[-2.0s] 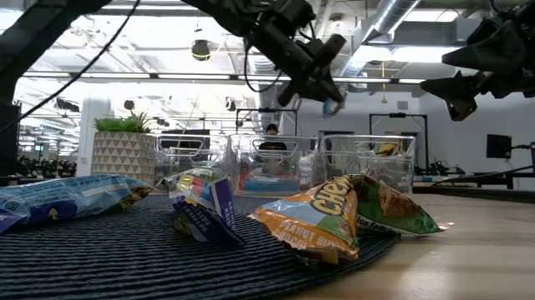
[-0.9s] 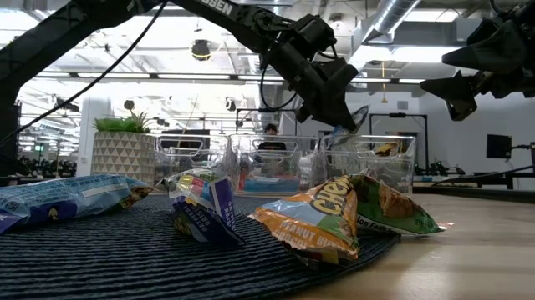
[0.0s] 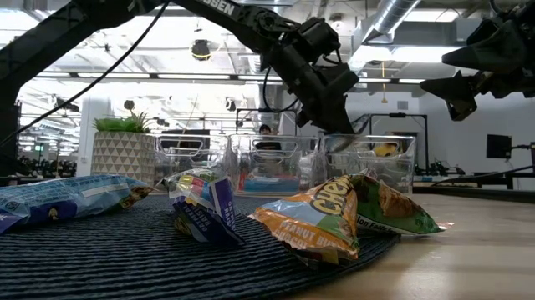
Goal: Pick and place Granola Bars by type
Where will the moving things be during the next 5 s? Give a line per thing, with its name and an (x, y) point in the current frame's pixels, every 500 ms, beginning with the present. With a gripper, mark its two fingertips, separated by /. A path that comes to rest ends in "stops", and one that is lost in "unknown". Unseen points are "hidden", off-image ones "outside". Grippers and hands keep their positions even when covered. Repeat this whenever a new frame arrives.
light blue granola bar: (347, 133) (344, 139) (348, 143) (352, 148) hidden hidden hidden hidden hidden hidden hidden
robot's left gripper: (351, 137)/(353, 136) (346, 143)/(349, 142) (349, 141)/(352, 140) (356, 148)/(359, 148) (353, 153)/(359, 151) (364, 115)/(375, 109) (329, 73)/(342, 64) (232, 32)/(249, 24) (142, 74)/(163, 73) (90, 156)/(115, 155) (78, 173)/(98, 172)

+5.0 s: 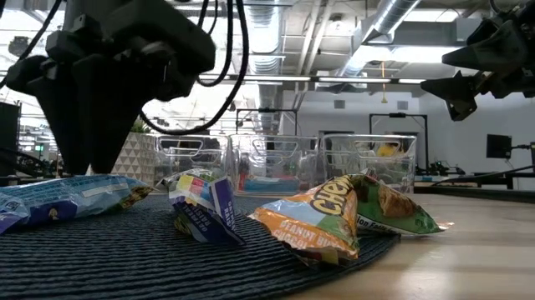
light blue granola bar: (65, 200) (67, 201) (64, 201) (70, 201) (96, 180) (198, 85) (306, 49) (305, 72) (336, 94) (347, 126) (344, 137)
red granola bar: hidden hidden hidden (354, 191) (367, 191) stops
purple oatmeal raisin granola bar: (202, 207) (202, 207) (203, 208) (218, 208) (233, 208) (243, 208) stops
orange peanut butter granola bar: (344, 217) (344, 217) (345, 217) (367, 219) (391, 220) (403, 222) stops
round dark blue placemat: (142, 245) (142, 245) (143, 245) (159, 245) (177, 246) (188, 246) stops
robot's left gripper: (78, 173)/(98, 172) (71, 204)/(91, 204) (75, 216)/(95, 215) (85, 216)/(105, 214) (105, 210)/(112, 209) (224, 90)/(229, 85) (312, 50)/(315, 46) (306, 71)/(308, 68) (342, 88)/(343, 87) (351, 127)/(352, 127) (349, 138)/(350, 138)

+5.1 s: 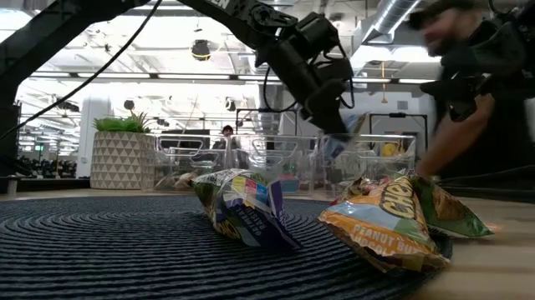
light blue granola bar: (344, 138) (356, 166) (363, 182) stops
red granola bar: (370, 191) (370, 191) (370, 191) (370, 191) (370, 191) (370, 191) (370, 191) (374, 191) (380, 181) (388, 157) (342, 100)
robot's left gripper: (347, 139)/(348, 139) (344, 139)/(348, 139) (353, 94)/(359, 92) (350, 73)/(345, 73) (330, 66)/(305, 64) (361, 122)/(330, 133) (388, 151)/(355, 168) (385, 179)/(354, 199) (387, 196)/(369, 209) (374, 169)/(373, 170) (346, 86)/(346, 87)

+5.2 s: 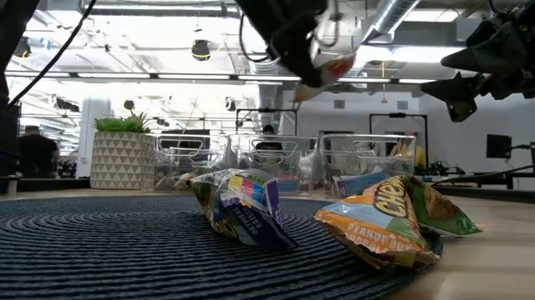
red granola bar: (324, 77) (301, 116) (278, 154) (269, 170) stops
robot's left gripper: (319, 85)/(320, 85) (272, 112)/(274, 112) (266, 131)/(268, 130) (270, 139)/(273, 139) (306, 109)/(309, 107) (324, 91)/(327, 78) (278, 44)/(263, 23) (232, 16)/outside (254, 112)/(209, 108) (257, 184)/(207, 189) (240, 216)/(189, 222)

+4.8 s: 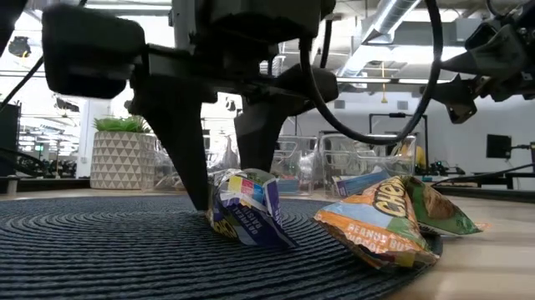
purple oatmeal raisin granola bar: (240, 208) (243, 203) (291, 138) (339, 75) (343, 83) (353, 100) (362, 124) (360, 150) (363, 174) stops
robot's left gripper: (250, 202)/(201, 208) (231, 217)/(199, 221) (294, 124)/(290, 122) (341, 90)/(342, 87) (344, 84)/(347, 82) (355, 104)/(357, 103) (362, 137)/(364, 136) (355, 143)/(358, 141) (356, 139)/(363, 136) (362, 84)/(369, 78) (355, 51)/(363, 38)

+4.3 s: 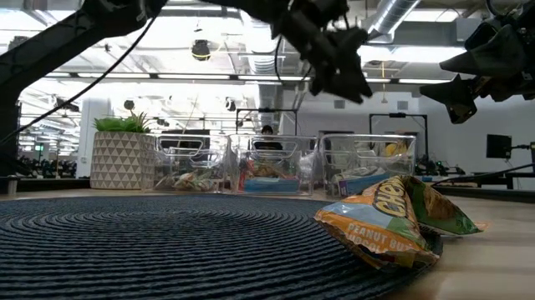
orange peanut butter granola bar: (395, 220) (395, 220) (395, 220) (395, 220) (395, 220) (395, 220) (395, 220) (390, 222) (405, 223) (417, 161) (401, 95)
round dark blue placemat: (190, 245) (190, 245) (190, 245) (190, 245) (190, 245) (190, 245) (190, 245) (190, 245) (212, 247) (228, 248) (237, 249)
robot's left gripper: (364, 103)/(372, 97) (357, 66)/(365, 58) (362, 9)/outside (369, 24)/outside (376, 114)/(417, 84) (376, 109)/(423, 72) (363, 162)/(446, 109) (347, 210)/(418, 184) (358, 246)/(428, 234) (390, 236)/(413, 226) (398, 96)/(405, 87)

